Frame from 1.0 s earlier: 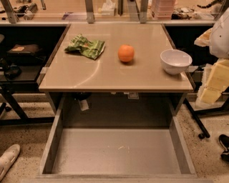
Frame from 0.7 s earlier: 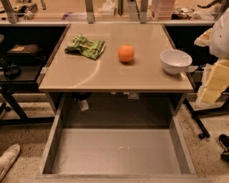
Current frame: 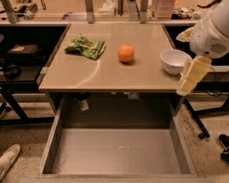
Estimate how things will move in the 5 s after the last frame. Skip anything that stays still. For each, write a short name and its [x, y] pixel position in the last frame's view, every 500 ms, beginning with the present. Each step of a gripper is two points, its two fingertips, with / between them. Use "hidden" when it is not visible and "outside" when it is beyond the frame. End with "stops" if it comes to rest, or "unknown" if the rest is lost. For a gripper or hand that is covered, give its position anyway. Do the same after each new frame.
robot gripper: [181, 94]/[177, 38] [169, 83]/[168, 34] [163, 80]/[165, 34] [155, 78]/[159, 33] [140, 70]/[146, 31] [132, 66]/[142, 34] [124, 64]/[137, 36] [120, 65]/[133, 38] [116, 67]/[130, 40] [116, 64]/[126, 44] [117, 61]/[123, 47]

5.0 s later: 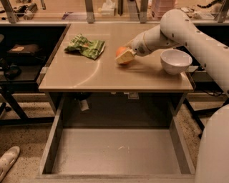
orange: [124, 55] [124, 56] [123, 57] [127, 62] [138, 73] [146, 98] [149, 114] [146, 124] [133, 130] [128, 131] [128, 131]
robot gripper: [117, 61]/[123, 47] [117, 61]/[122, 48] [116, 64]/[121, 49] [120, 71]/[125, 52] [131, 84]/[135, 60] [135, 109]/[142, 84] [138, 126]/[146, 101] [136, 134]/[143, 111] [124, 140]/[131, 119] [119, 140]/[126, 121] [120, 140]/[126, 121]

